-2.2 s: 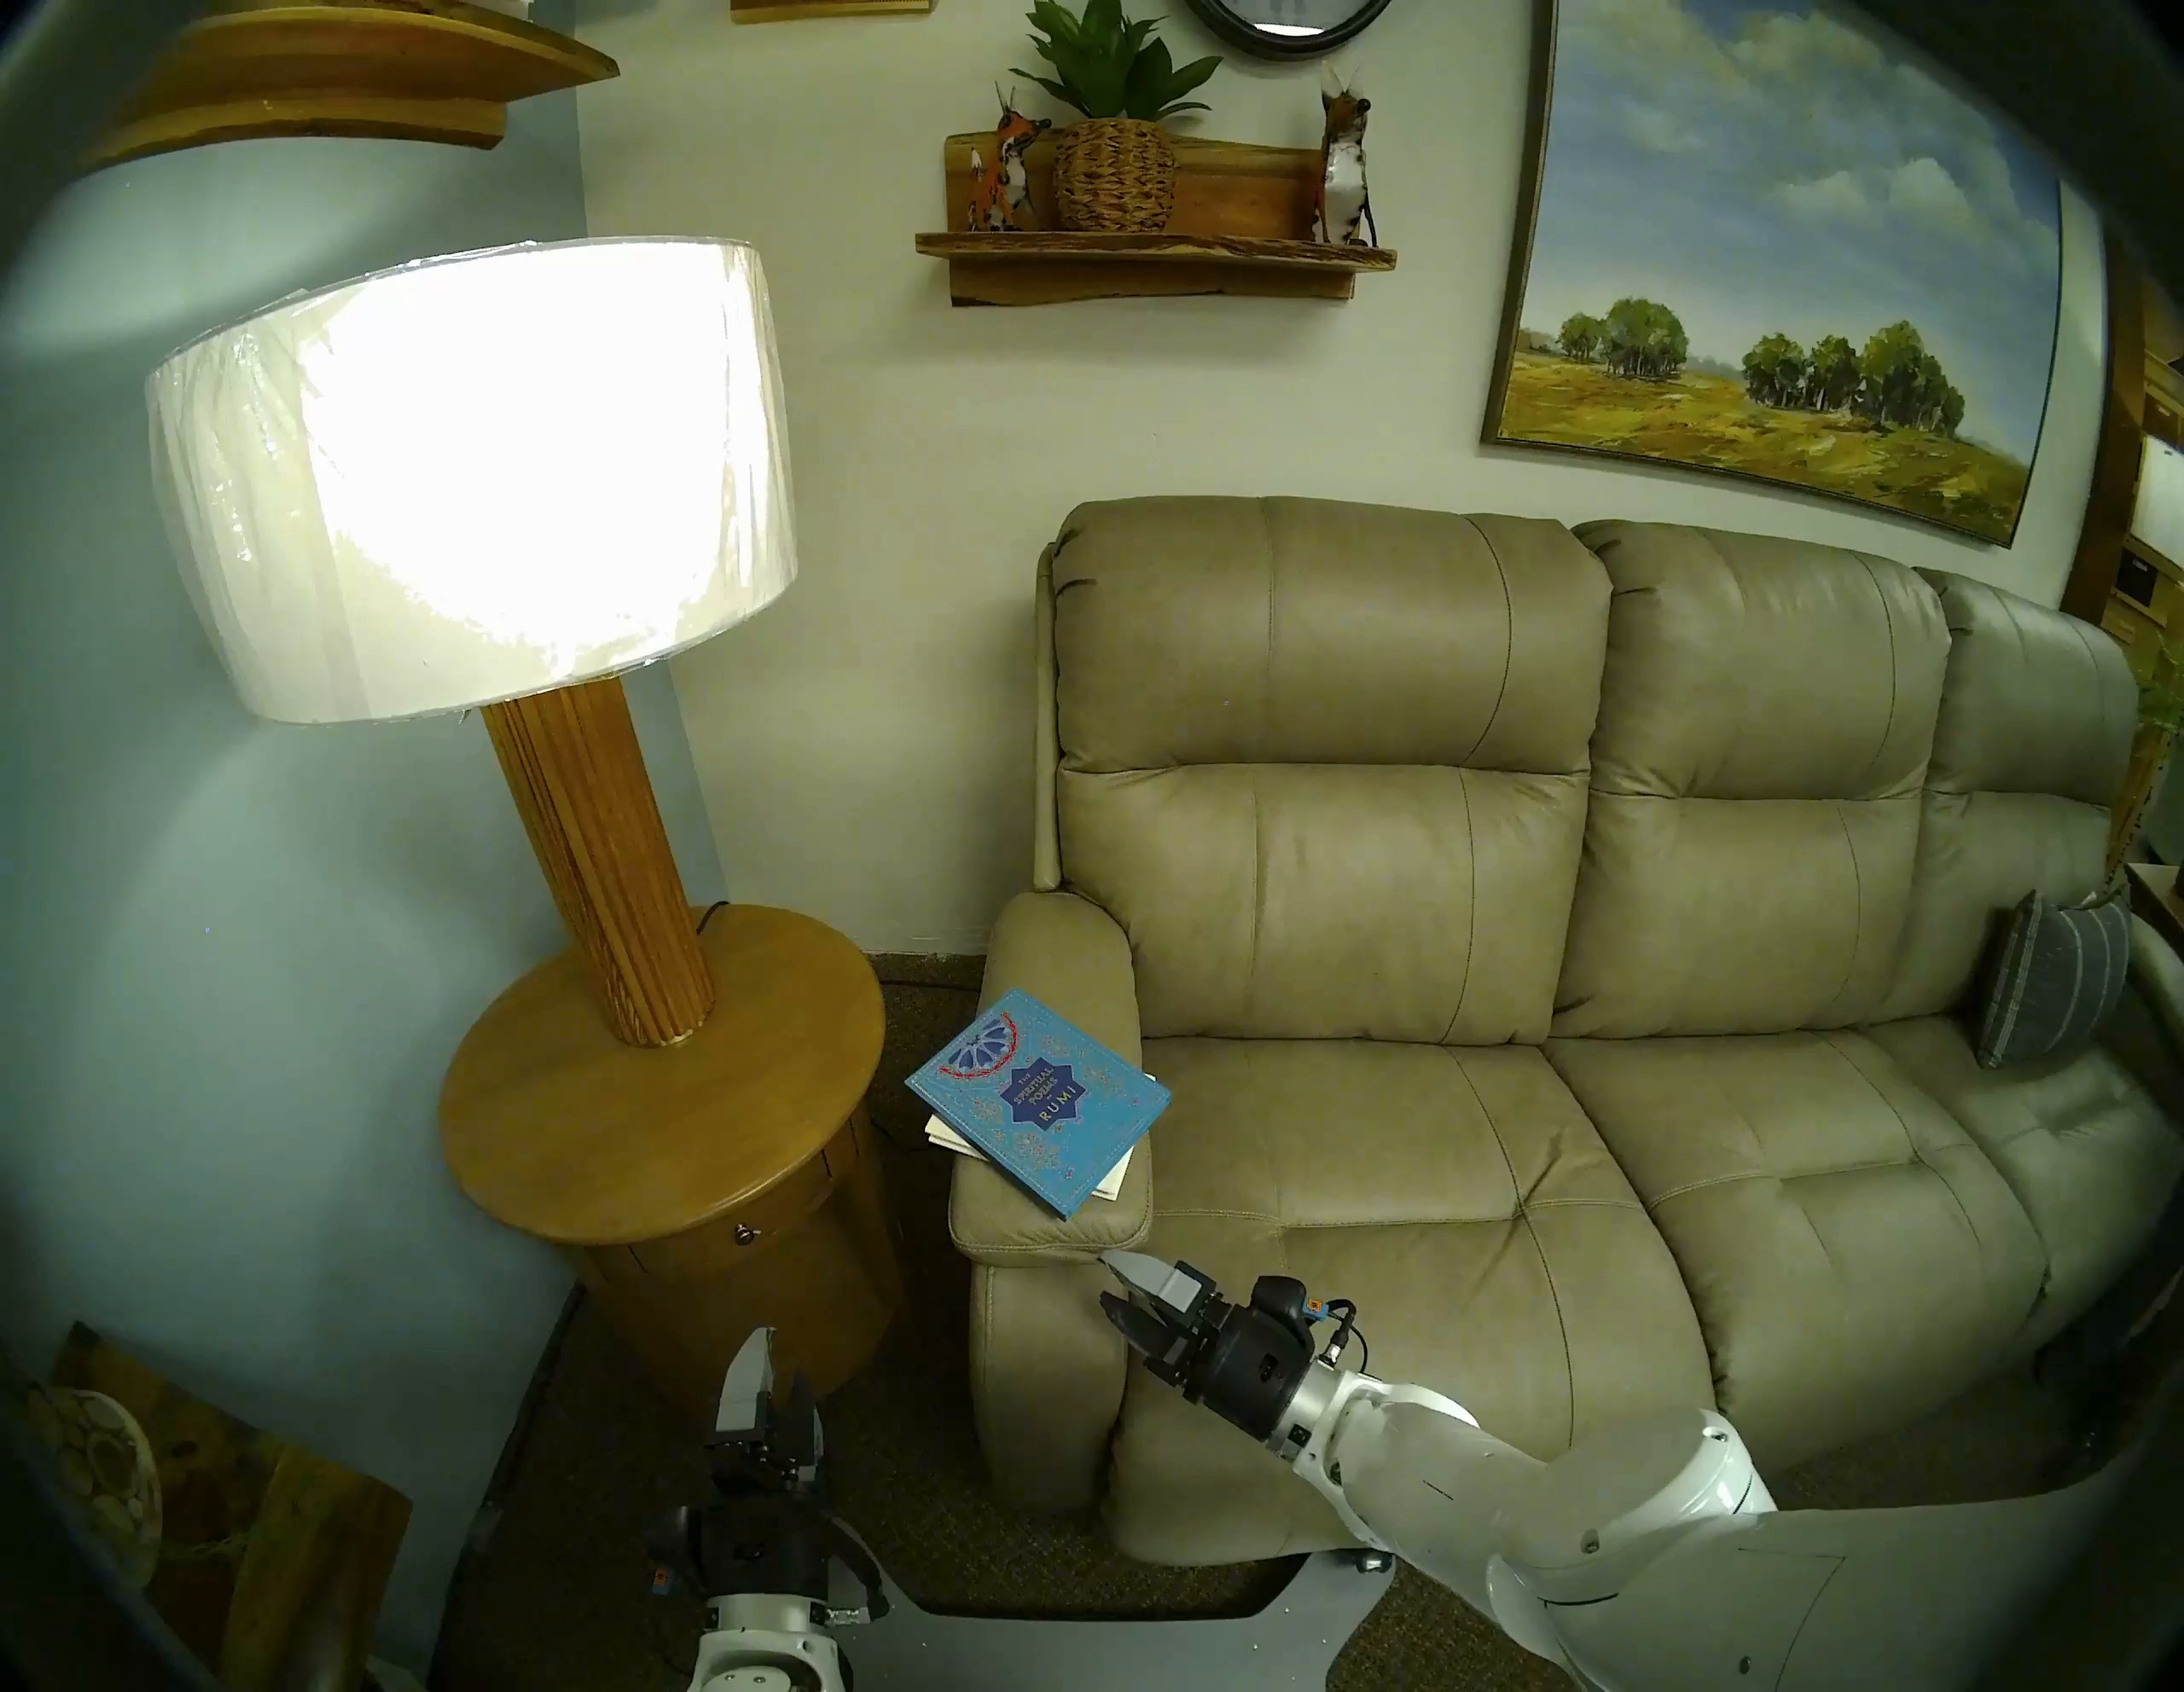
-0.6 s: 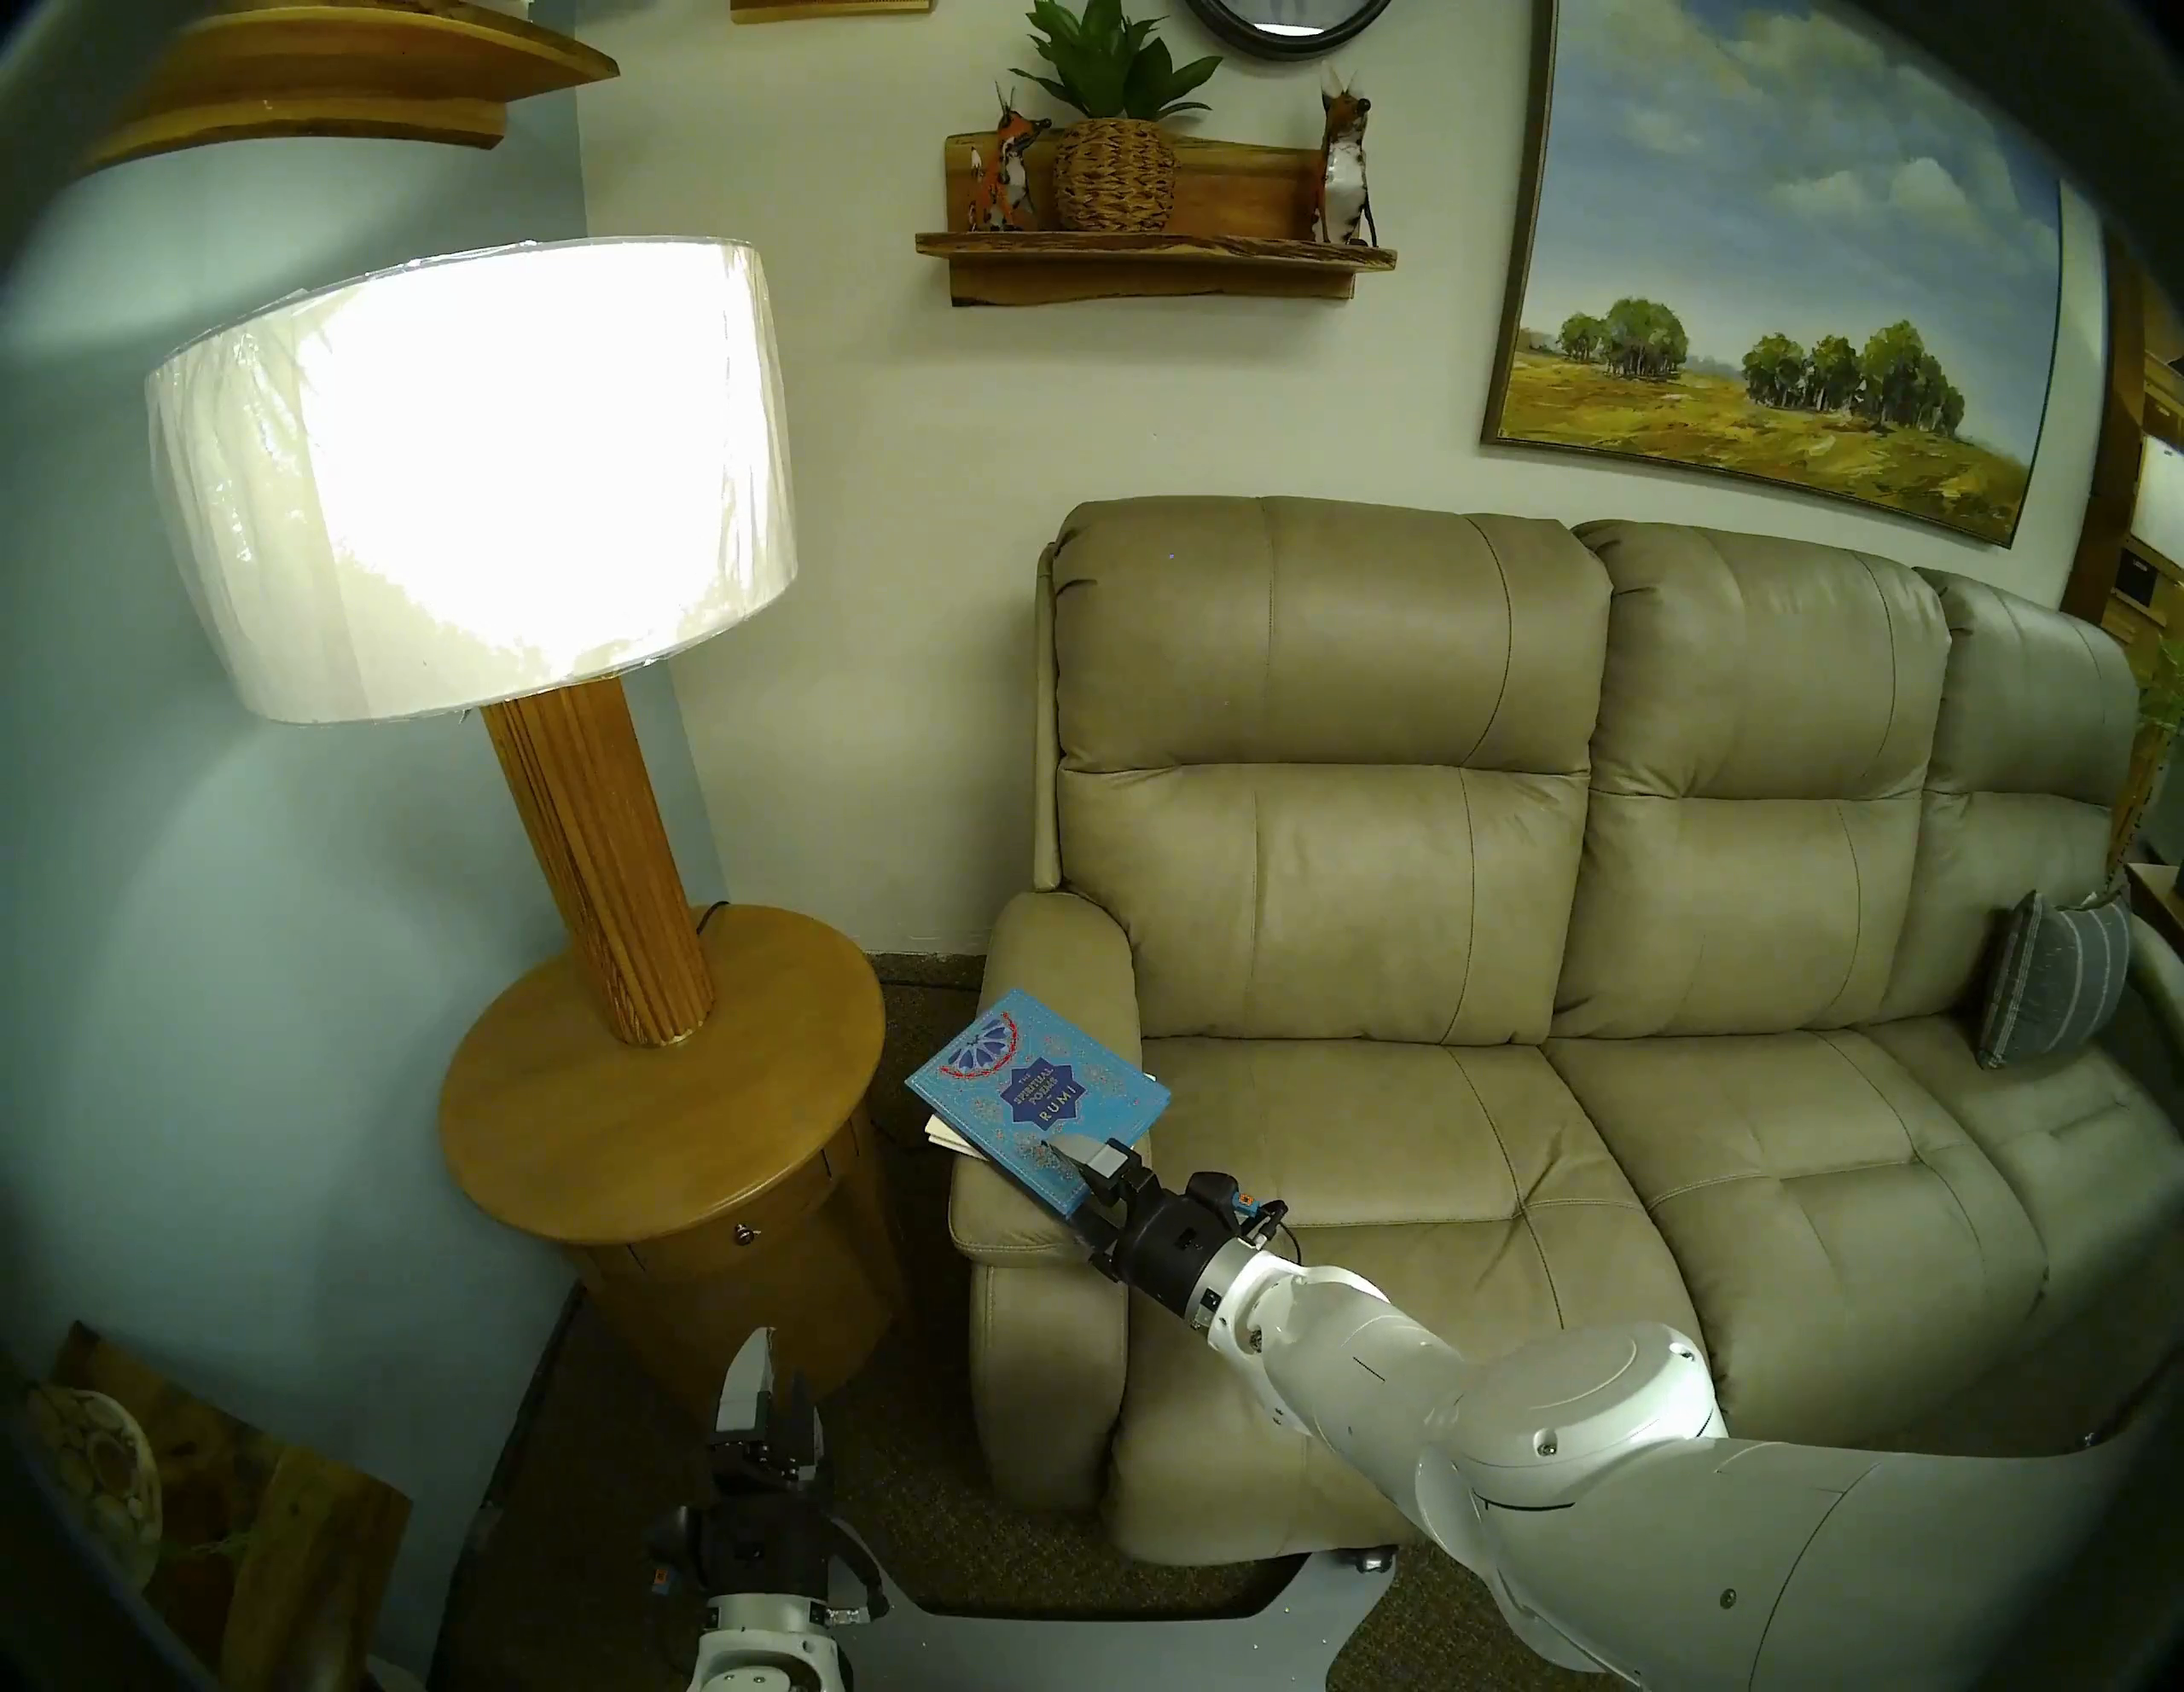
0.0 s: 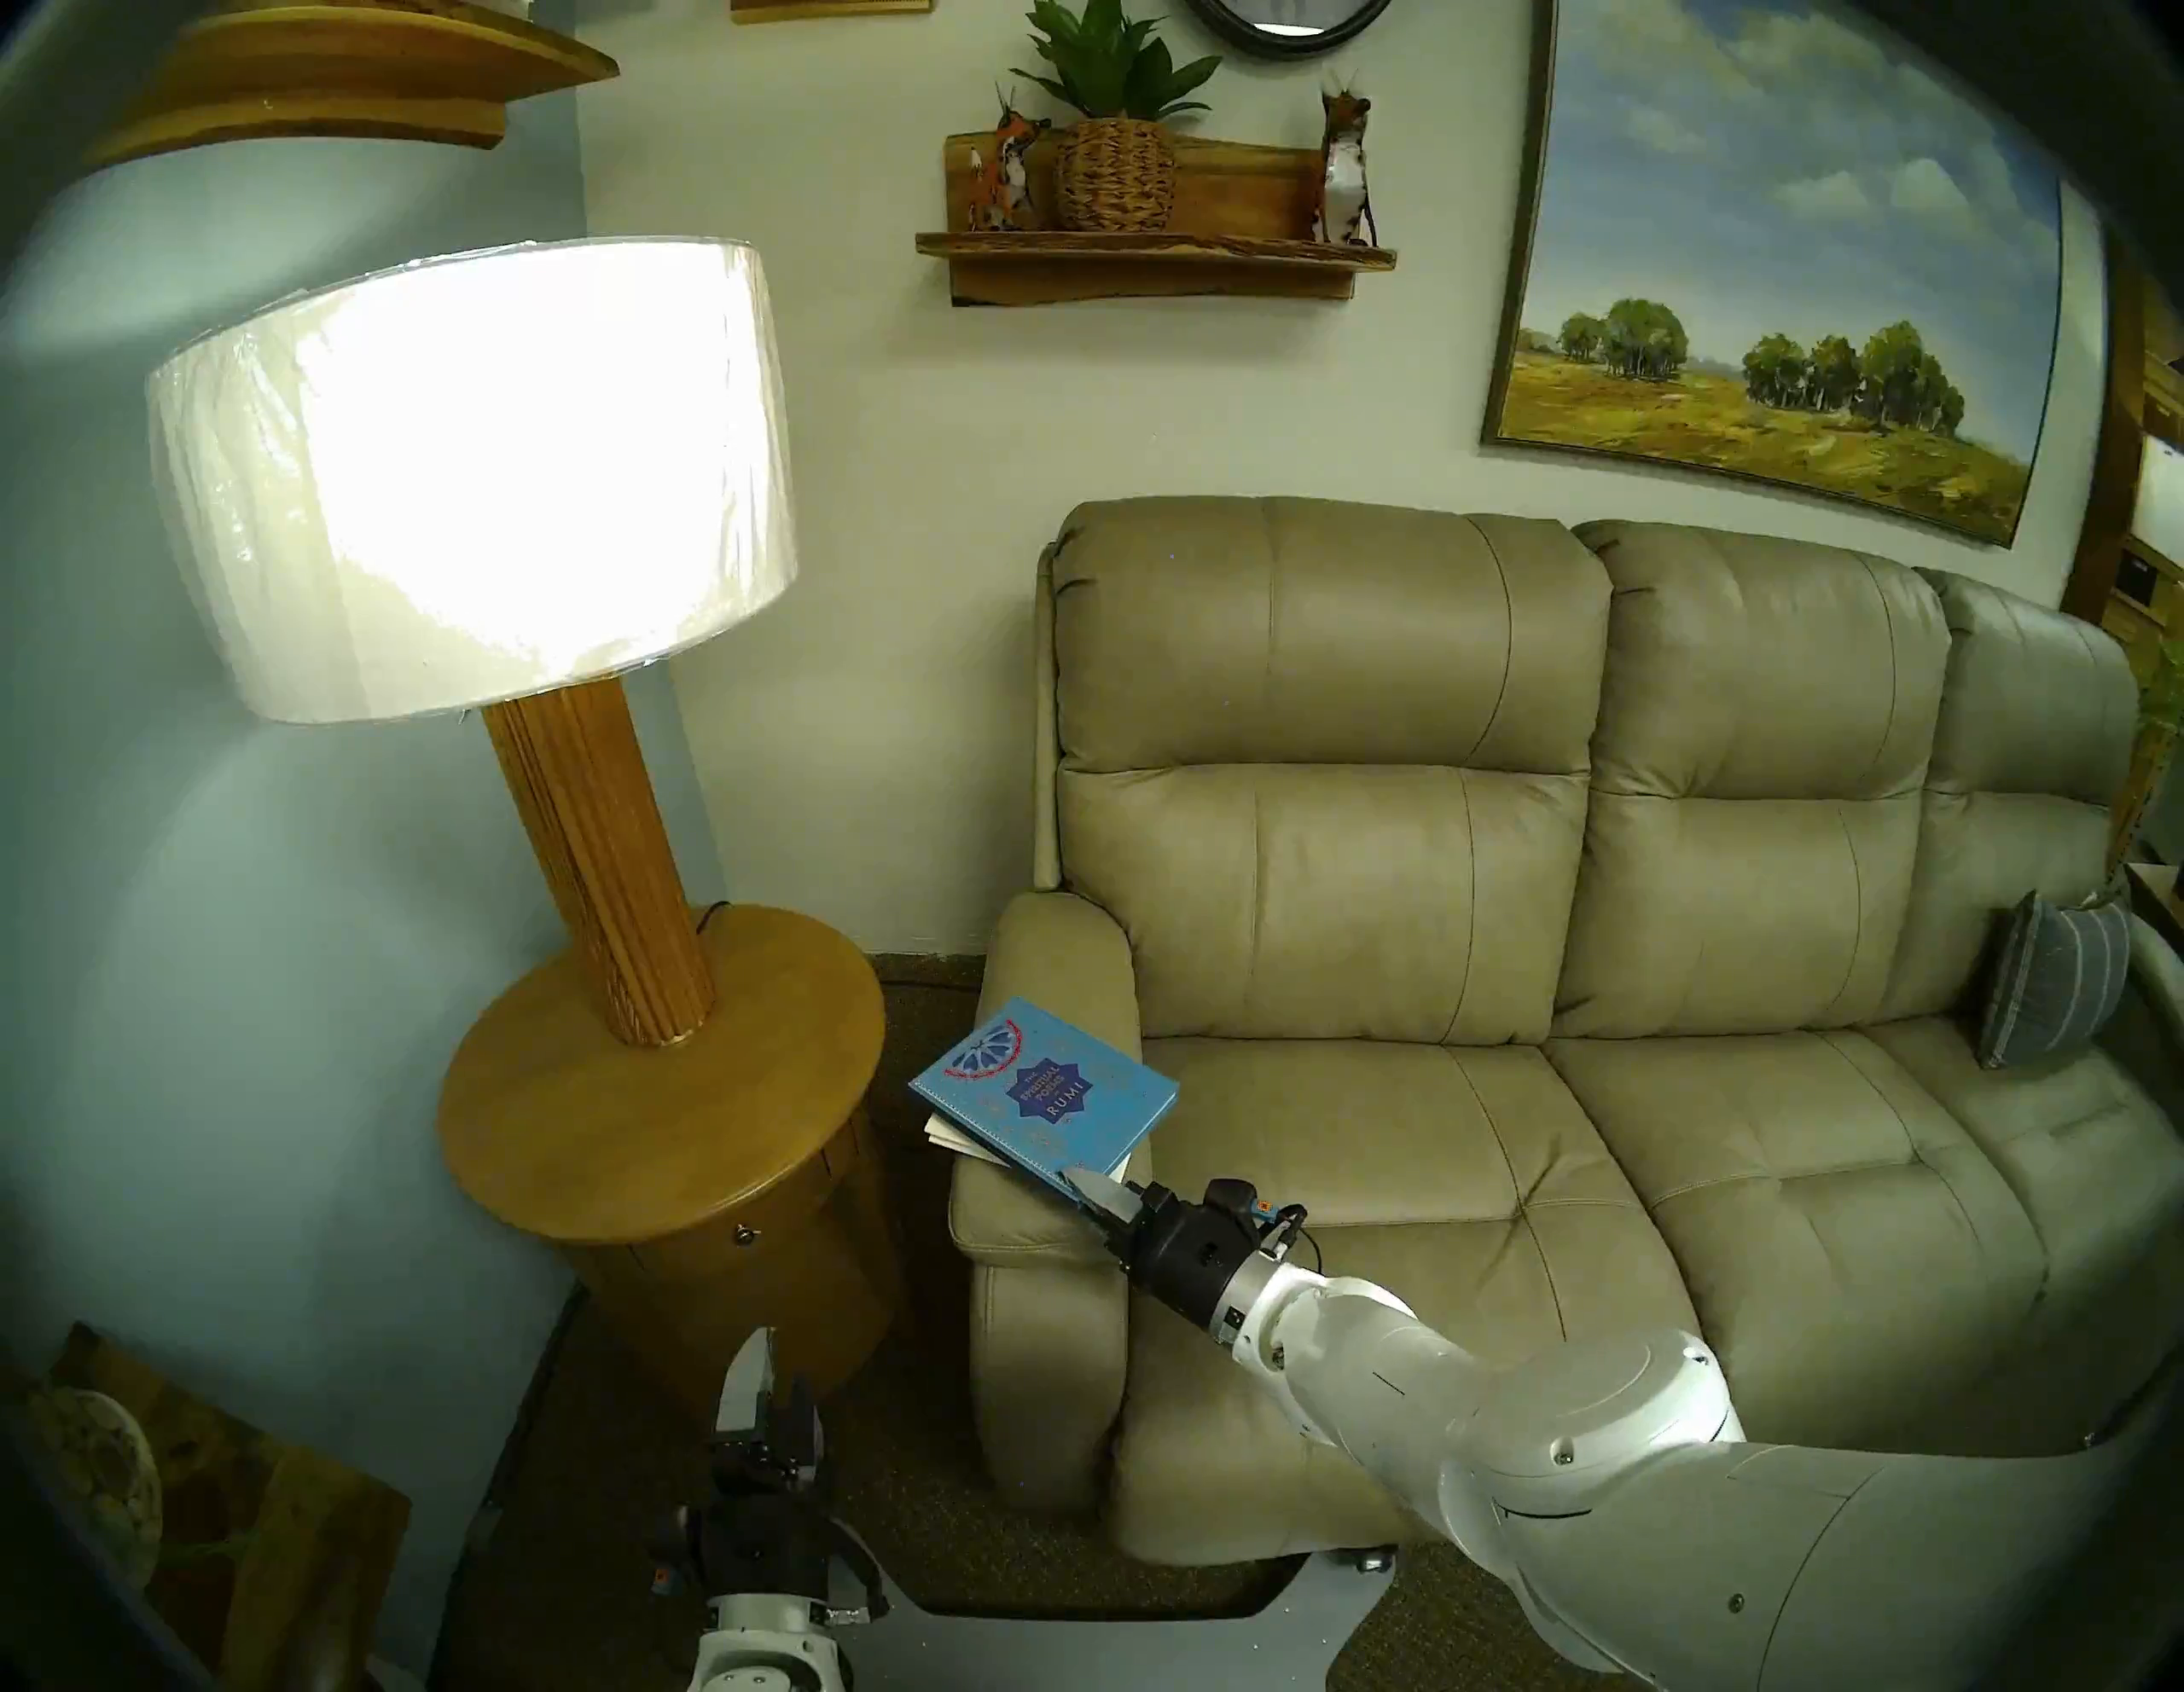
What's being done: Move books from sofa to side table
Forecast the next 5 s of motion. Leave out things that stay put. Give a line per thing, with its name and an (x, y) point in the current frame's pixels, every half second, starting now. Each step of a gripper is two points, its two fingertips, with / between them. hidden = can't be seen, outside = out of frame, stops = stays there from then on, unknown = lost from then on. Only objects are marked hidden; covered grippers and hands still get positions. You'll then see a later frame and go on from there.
blue book: (1044, 1105) (1010, 1143) (935, 1206) (897, 1248) (895, 1255) (880, 1230) (804, 1192) (702, 1163) (662, 1170) (676, 1155) (690, 1139)
robot's left gripper: (800, 1373)/(763, 1330) (801, 1373)/(764, 1330) (800, 1373)/(763, 1331) (830, 1355)/(796, 1312) (850, 1313)/(821, 1269) (838, 1270)/(832, 1261) (748, 1217)/(739, 1209) (653, 1208)/(644, 1197) (618, 1213)/(608, 1200) (652, 1198)/(632, 1173) (684, 1171)/(626, 1118)
robot's right gripper: (1066, 1184)/(1065, 1177) (1049, 1233)/(1047, 1230) (983, 1302)/(982, 1300) (968, 1344)/(966, 1343) (962, 1362)/(961, 1361) (958, 1352)/(957, 1351) (1007, 1331)/(998, 1320) (1084, 1322)/(1077, 1307) (1121, 1328)/(1118, 1307) stops

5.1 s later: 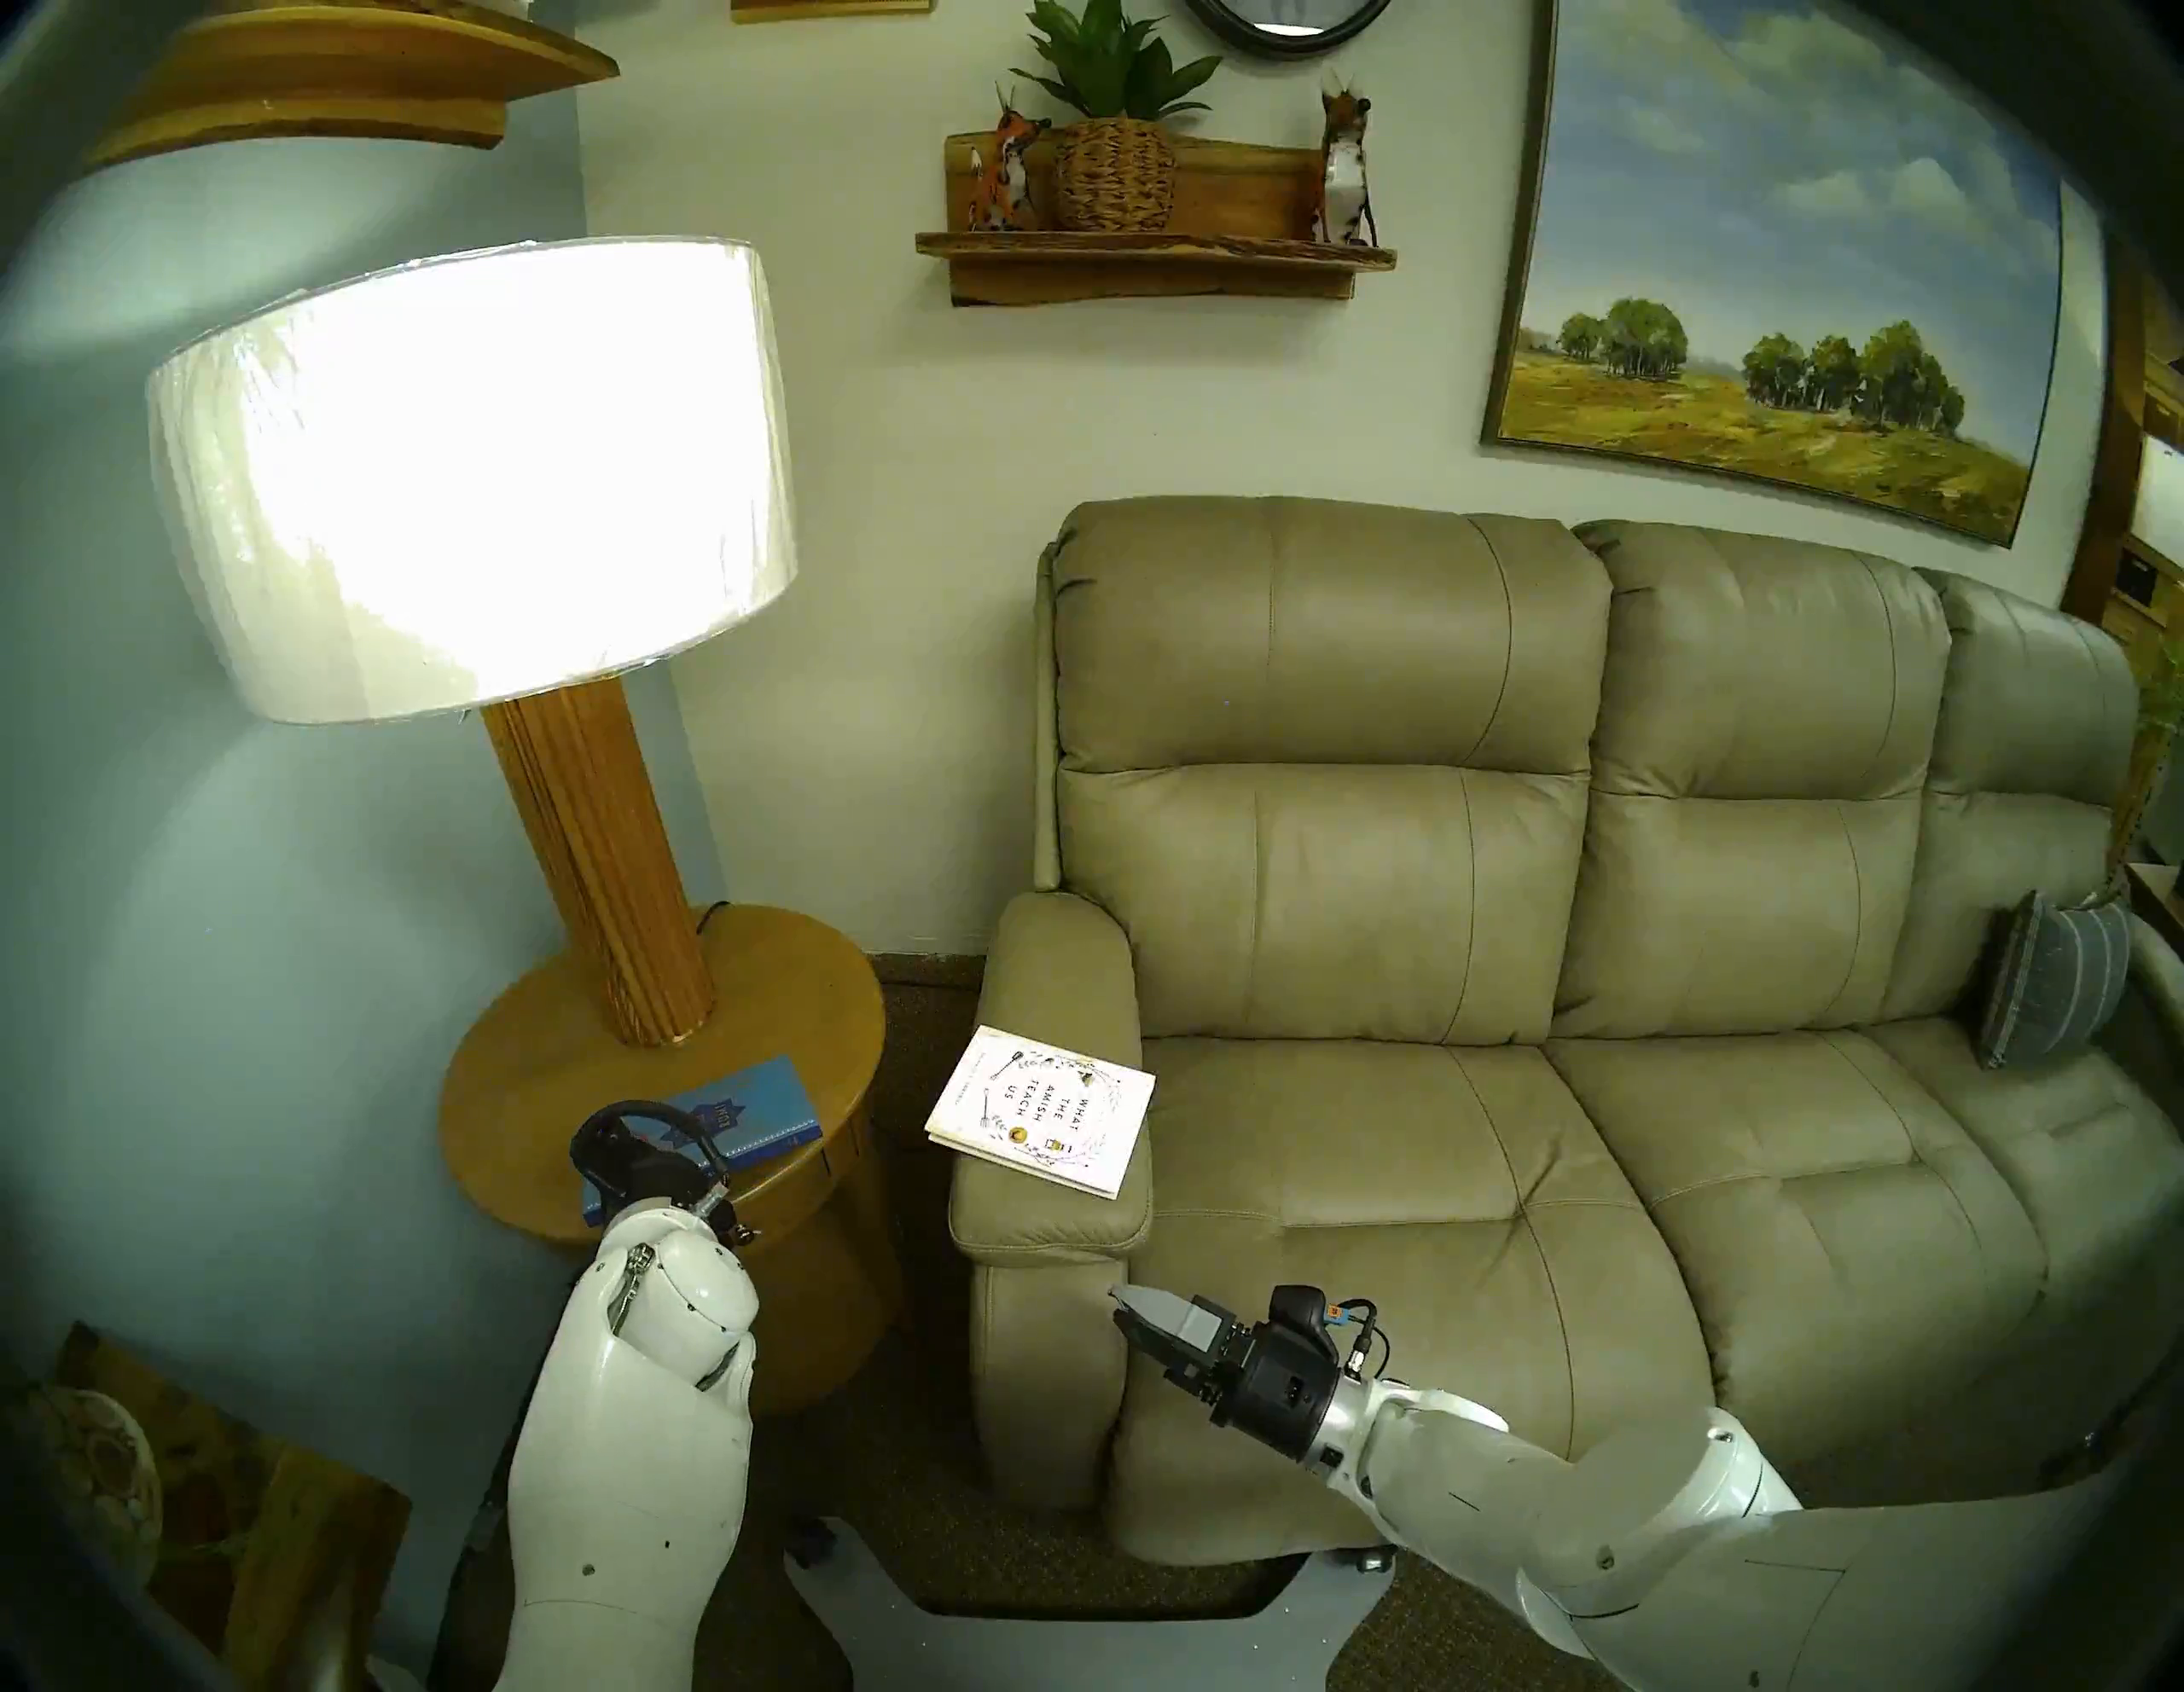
blue book: (693, 1136) (727, 1170) stops
cream white book: (1041, 1109) (1041, 1109) (1041, 1109) (1041, 1109) (1041, 1109) (1041, 1109) (1041, 1109) (1037, 1107) (1035, 1100) (1027, 1100) (974, 1145)
robot's left gripper: (685, 1168)/(621, 1116) (753, 1259)/(690, 1201) (739, 1231)/(677, 1172) (795, 1333)/(740, 1265) (744, 1341)/(706, 1268) (714, 1349)/(682, 1282) (689, 1356)/(654, 1300) (679, 1346)/(637, 1299) (673, 1328)/(626, 1285) (712, 1335)/(658, 1296) (777, 1322)/(726, 1283)
robot's right gripper: (1117, 1315)/(1115, 1293) (1108, 1313)/(1106, 1293) (1127, 1317)/(1125, 1296) (1159, 1282)/(1159, 1259) (1154, 1222)/(1141, 1195) (1131, 1194)/(1104, 1162) (1123, 1175)/(1091, 1140) (1112, 1155)/(1079, 1118) (1095, 1134)/(1090, 1129) (1108, 1123)/(1106, 1118) (1055, 1175)/(1054, 1170)

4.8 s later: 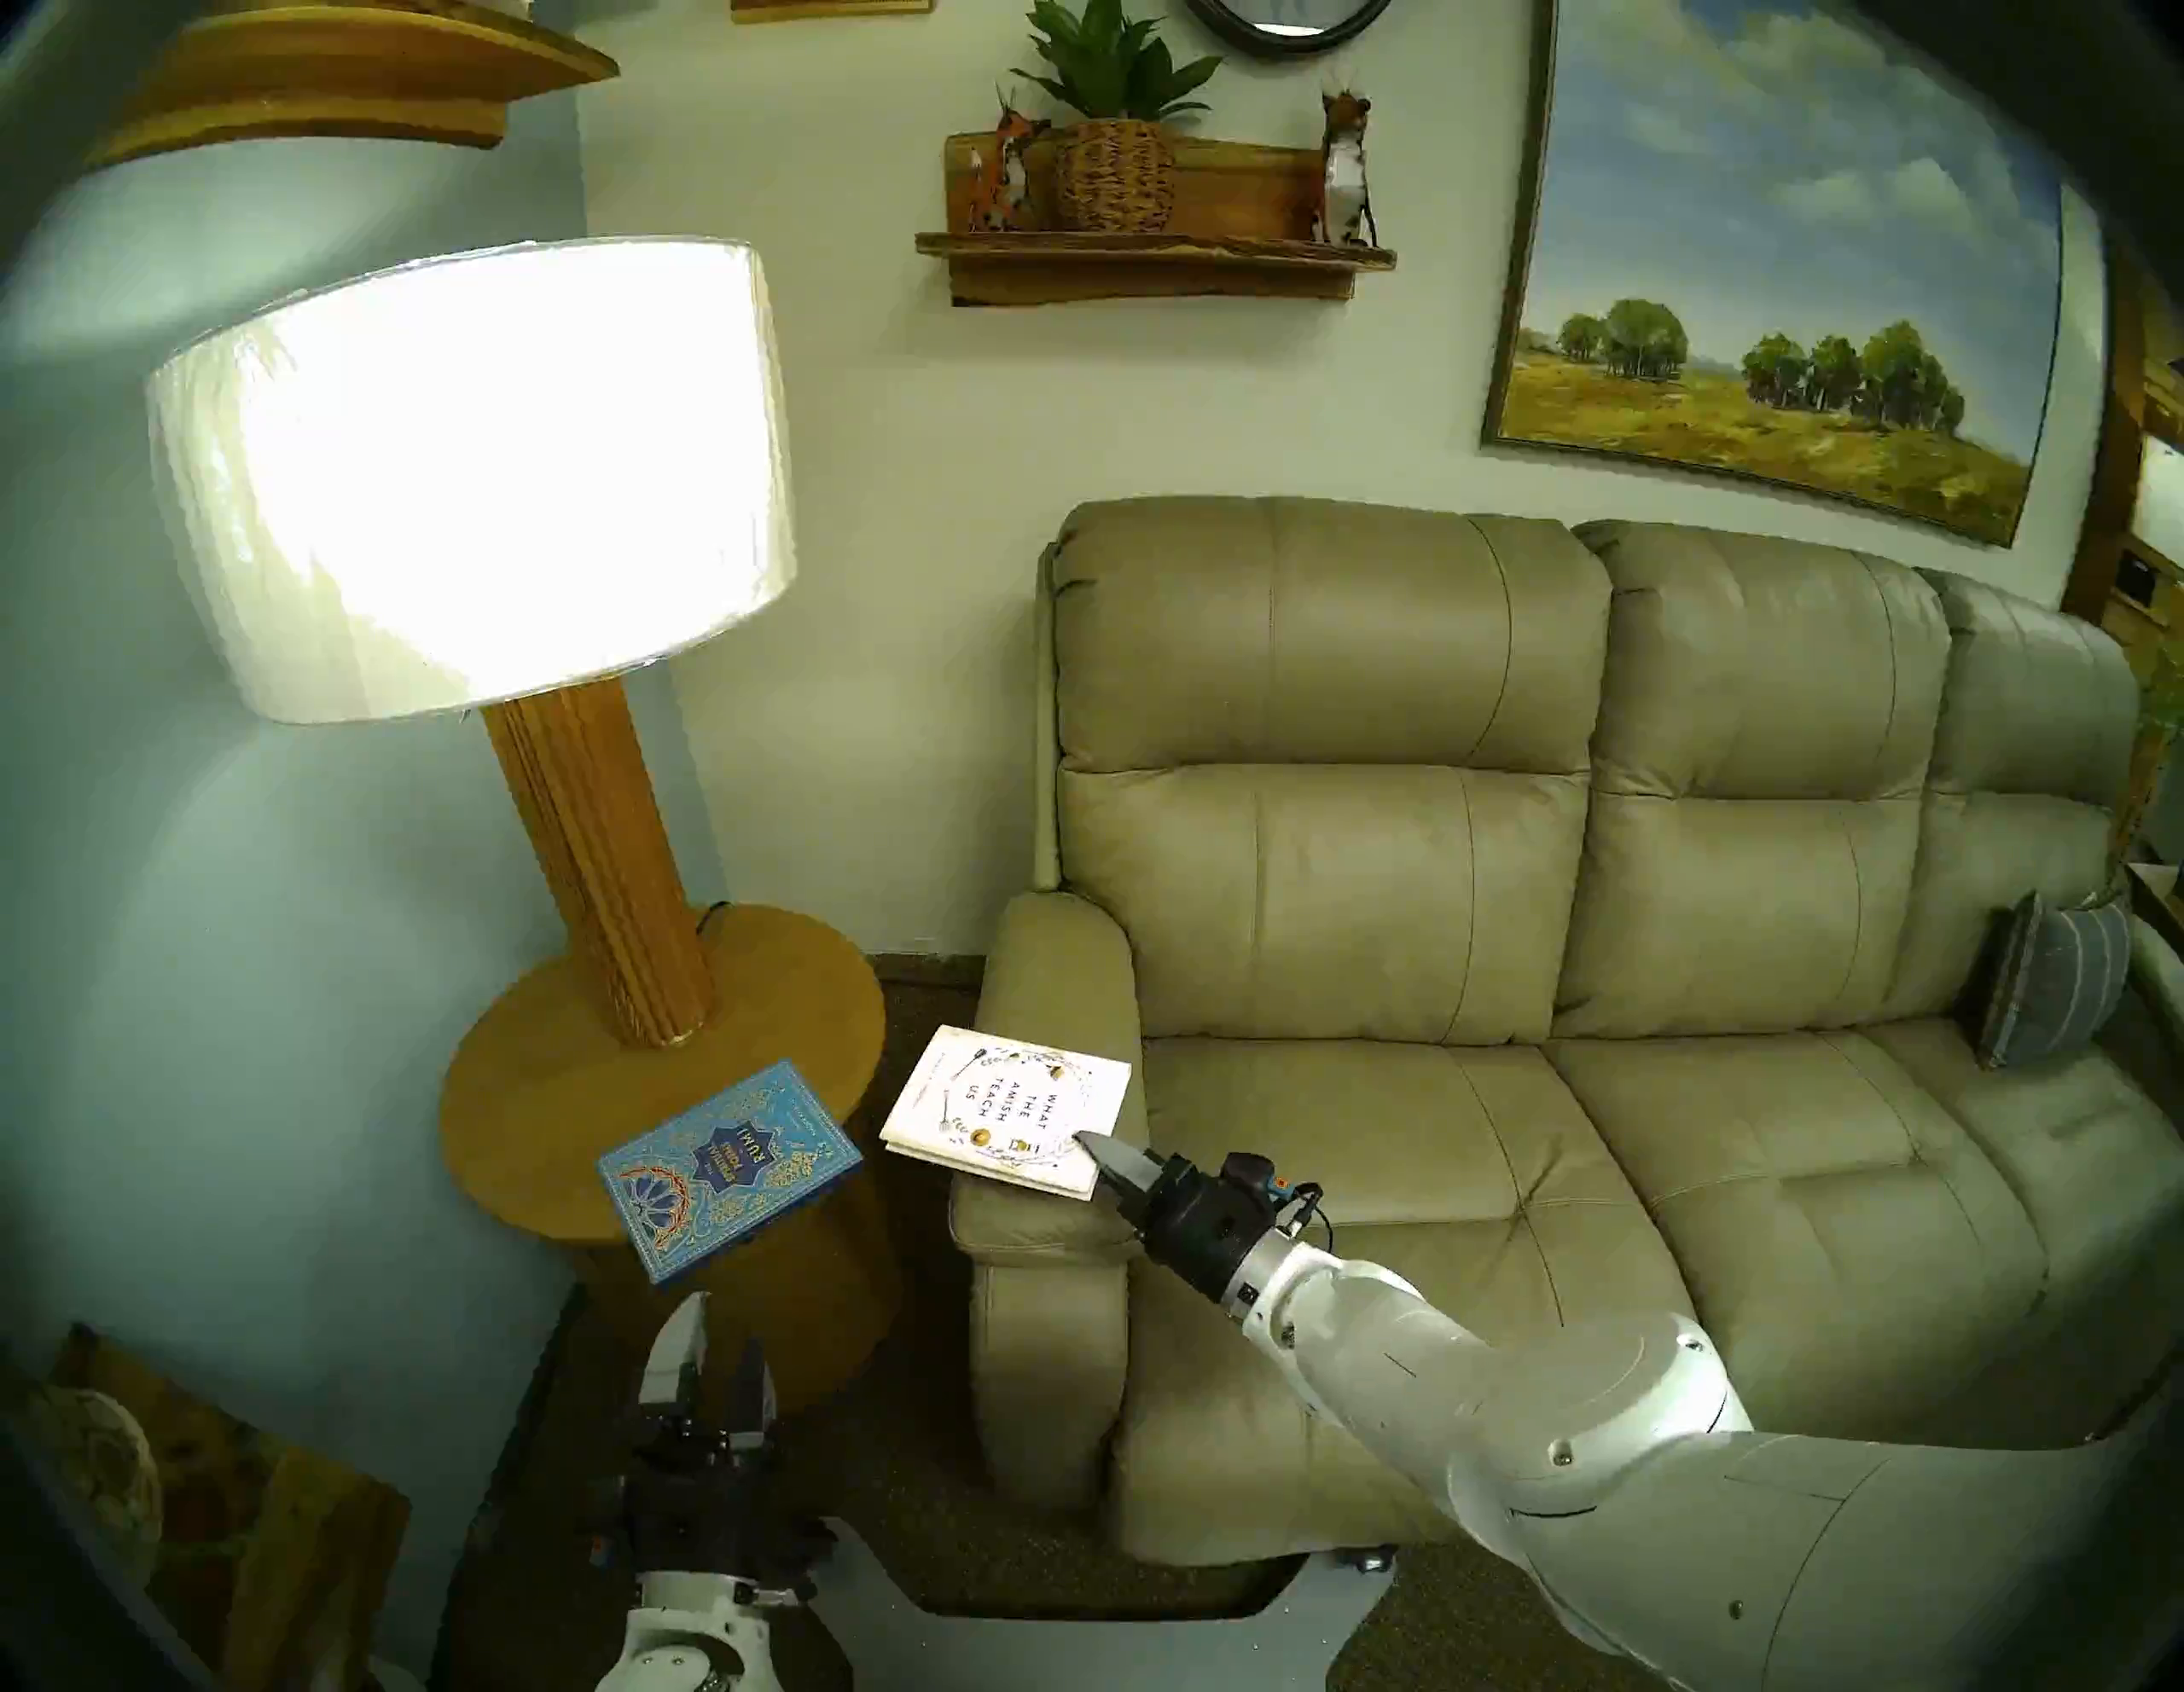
cream white book: (1007, 1112) (925, 1194) (919, 1228) (929, 1234) (922, 1224) (915, 1214) (888, 1241) (874, 1249) (826, 1210) (747, 1167) (705, 1180)
robot's left gripper: (751, 1334)/(699, 1294) (814, 1297)/(766, 1257) (828, 1276)/(789, 1233) (842, 1264)/(805, 1221) (805, 1303)/(762, 1260) (829, 1328)/(787, 1286) (843, 1298)/(806, 1258) (851, 1281)/(817, 1239) (788, 1228)/(777, 1218) (720, 1187)/(709, 1176) (678, 1226)/(667, 1213)
robot's right gripper: (1083, 1145)/(1082, 1140) (1016, 1228)/(1016, 1224) (994, 1292)/(994, 1289) (992, 1306)/(992, 1303) (1005, 1273)/(1004, 1271) (993, 1270)/(993, 1269) (969, 1306)/(968, 1305) (959, 1314)/(958, 1313) (984, 1297)/(978, 1283) (1068, 1292)/(1066, 1273) (1112, 1314)/(1111, 1292)

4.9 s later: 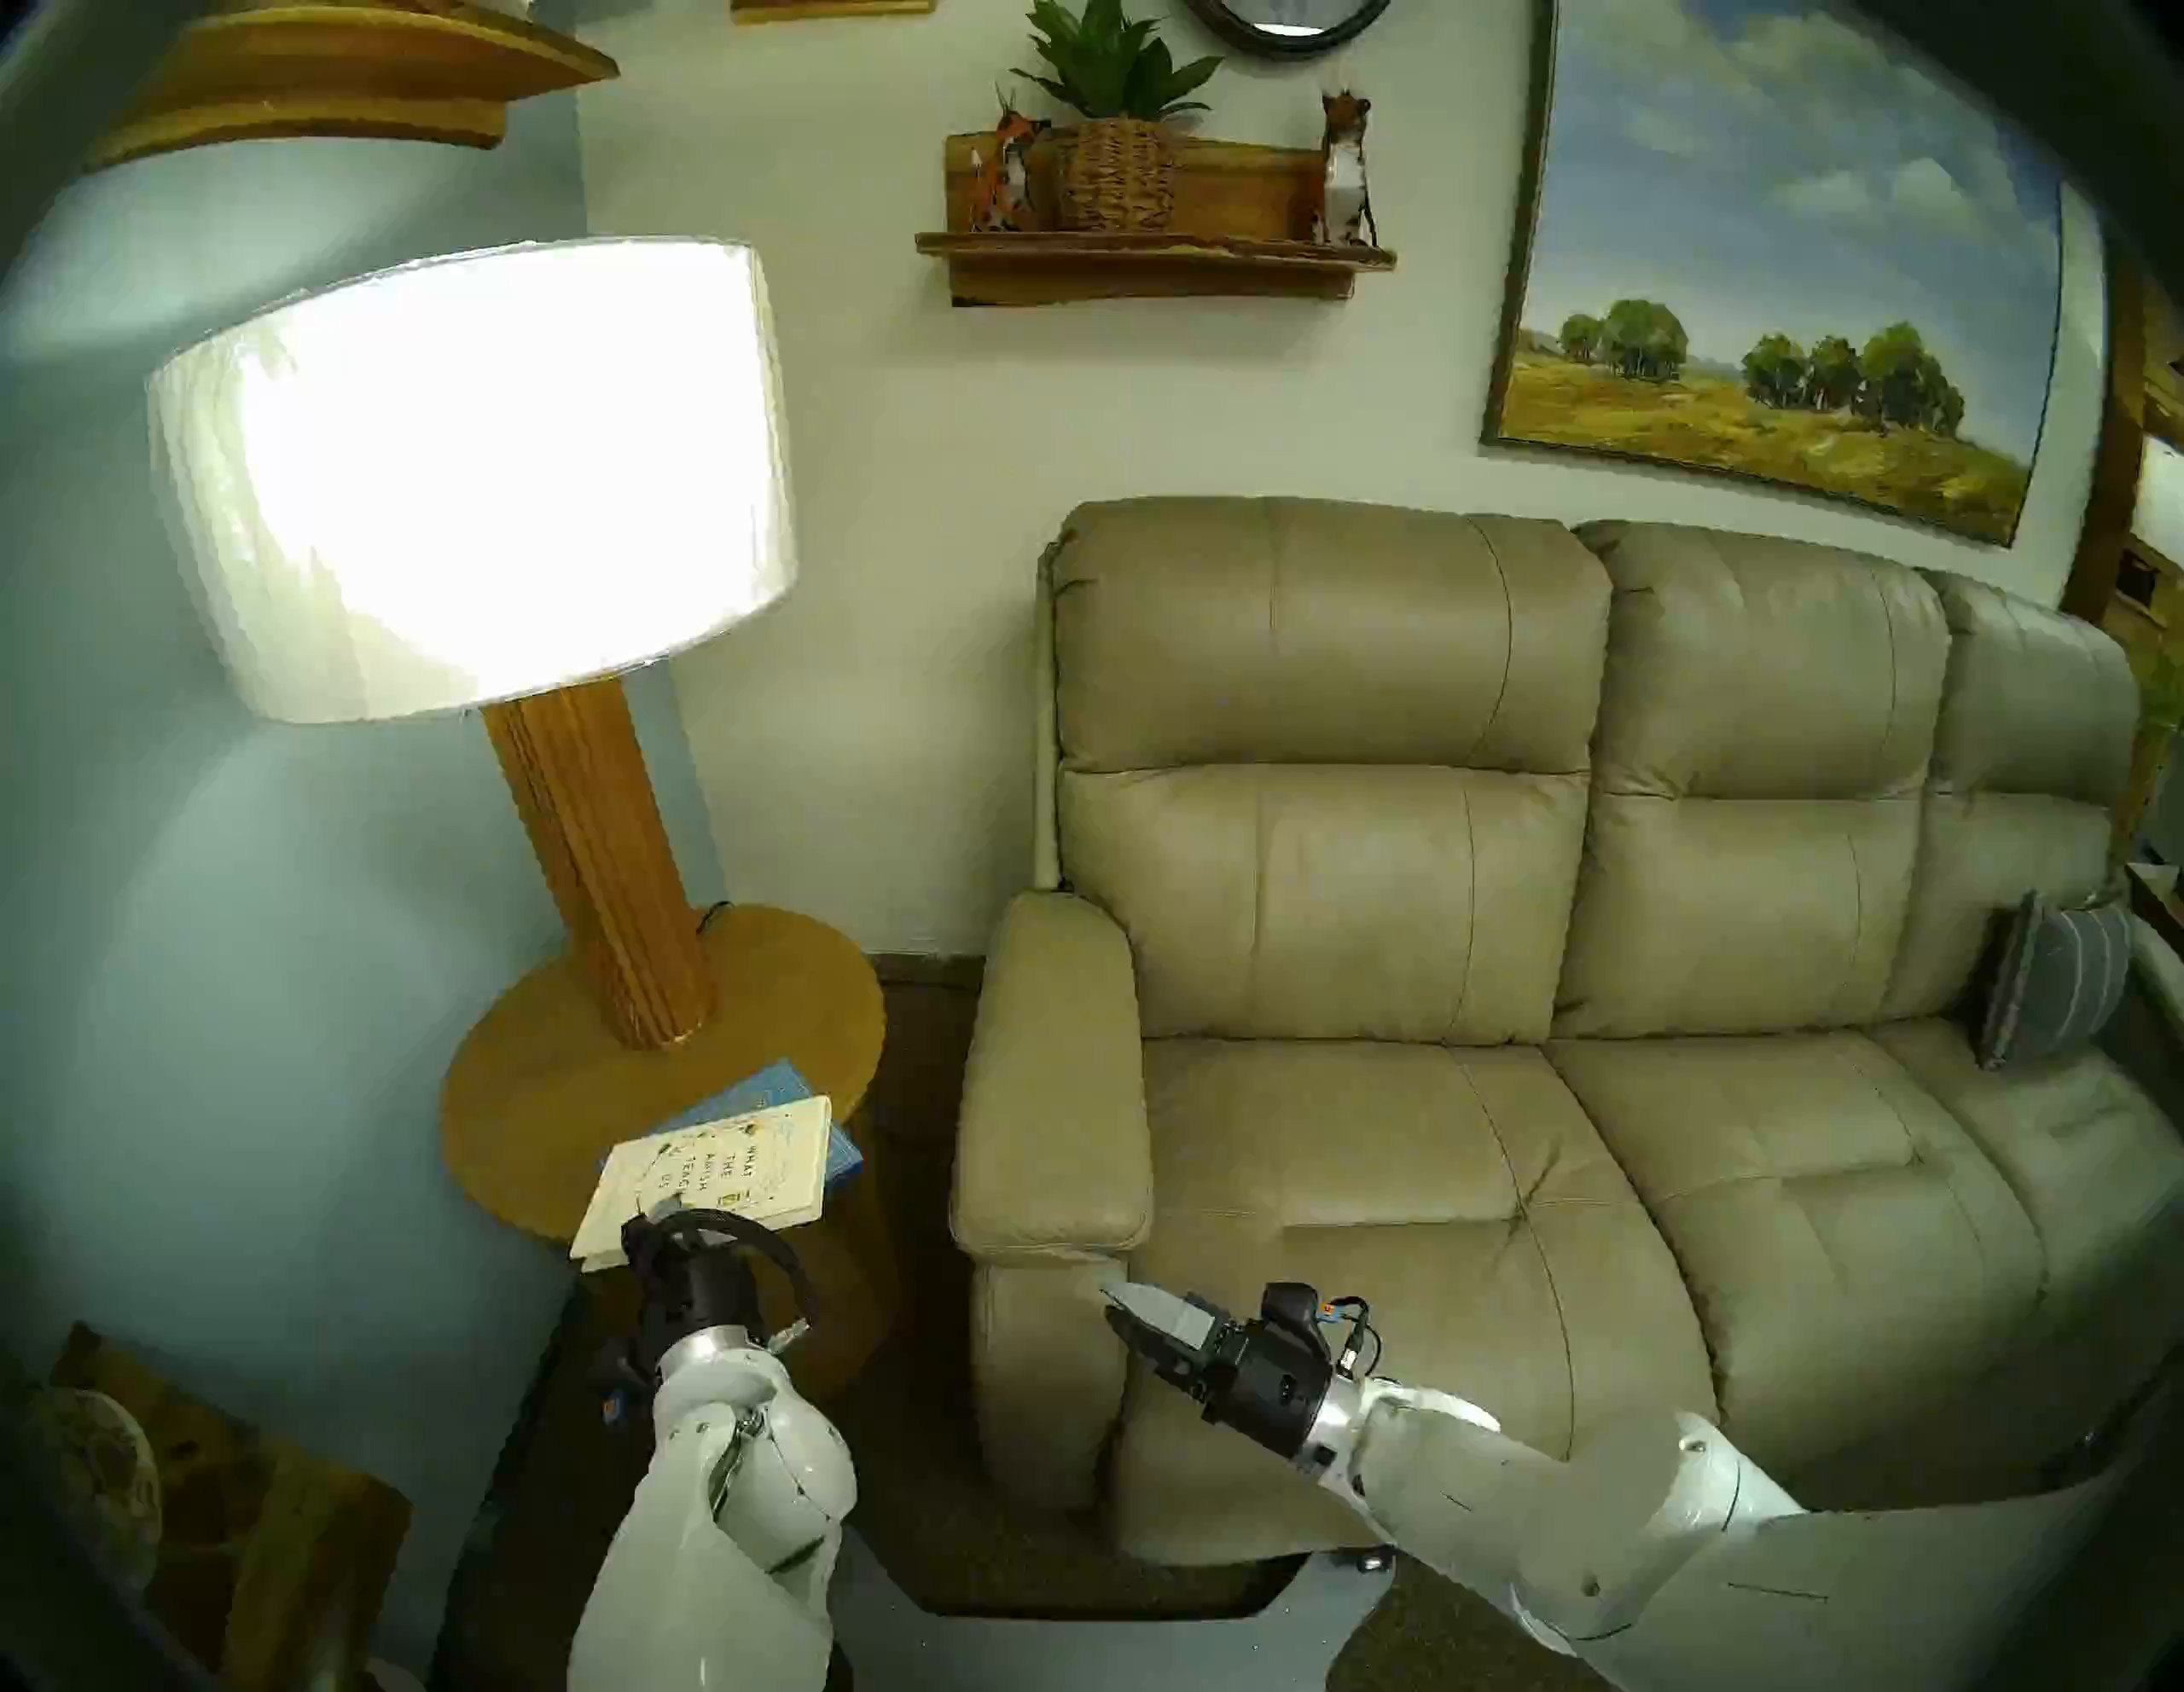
cream white book: (703, 1180) (713, 1178) (723, 1161) (727, 1139) (737, 1150) (730, 1167) (730, 1133) (744, 1153) stops
robot's left gripper: (682, 1212)/(670, 1198) (685, 1224)/(674, 1209) (716, 1188)/(700, 1167) (719, 1154)/(681, 1113) (731, 1191)/(667, 1141) (720, 1232)/(647, 1181) (727, 1184)/(657, 1131) (757, 1214)/(684, 1160) (809, 1238)/(742, 1176) (809, 1365)/(763, 1293) (794, 1449)/(764, 1378)

